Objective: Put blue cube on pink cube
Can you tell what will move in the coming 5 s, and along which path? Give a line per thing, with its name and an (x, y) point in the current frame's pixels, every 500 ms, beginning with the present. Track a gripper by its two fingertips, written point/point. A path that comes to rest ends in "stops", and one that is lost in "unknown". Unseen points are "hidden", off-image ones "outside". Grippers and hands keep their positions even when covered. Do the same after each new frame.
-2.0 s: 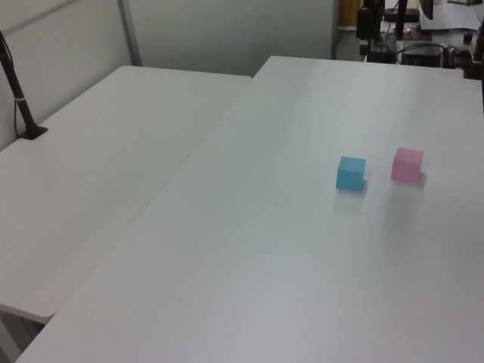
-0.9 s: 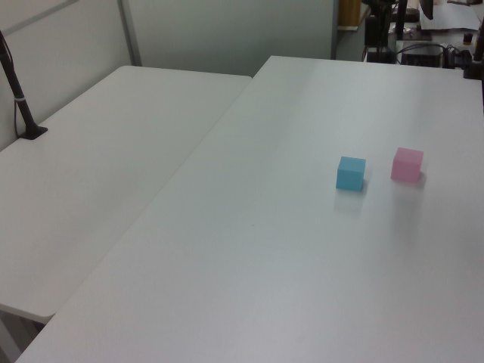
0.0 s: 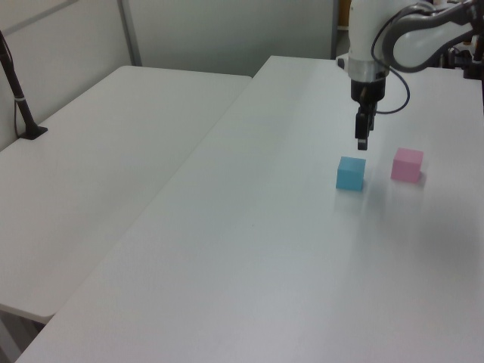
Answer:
blue cube: (351, 173) (351, 173) (350, 173) (350, 173) (350, 172) (350, 172) (350, 172) (349, 172) (349, 124) (351, 81) (370, 70)
gripper: (368, 133)/(363, 151) (359, 150)/(353, 169) (358, 154)/(352, 173) (356, 159)/(350, 178) (355, 153)/(349, 172) (355, 154)/(349, 173) (356, 161)/(350, 179) (353, 168)/(349, 180) (353, 121)/(349, 132) (356, 75)/(351, 85) (374, 67)/(369, 77)

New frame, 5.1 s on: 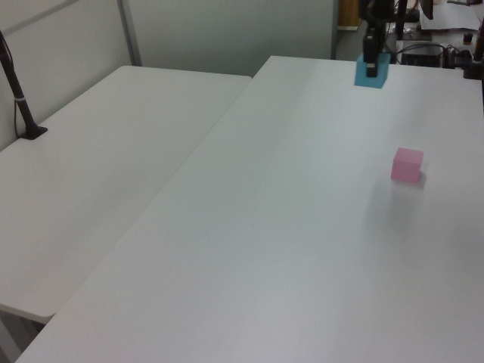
blue cube: (372, 70) (416, 78) (424, 88) (417, 118) (414, 137) (411, 141) (410, 141) (410, 141) (410, 141) (411, 144) (411, 144)
gripper: (378, 67)/(373, 77) (420, 74)/(417, 85) (428, 83)/(426, 94) (419, 117)/(416, 128) (415, 133)/(412, 144) (416, 139)/(413, 150) (413, 137)/(410, 148) (412, 136)/(410, 147) (413, 137)/(411, 148) (414, 136)/(411, 149) (420, 127)/(416, 145)

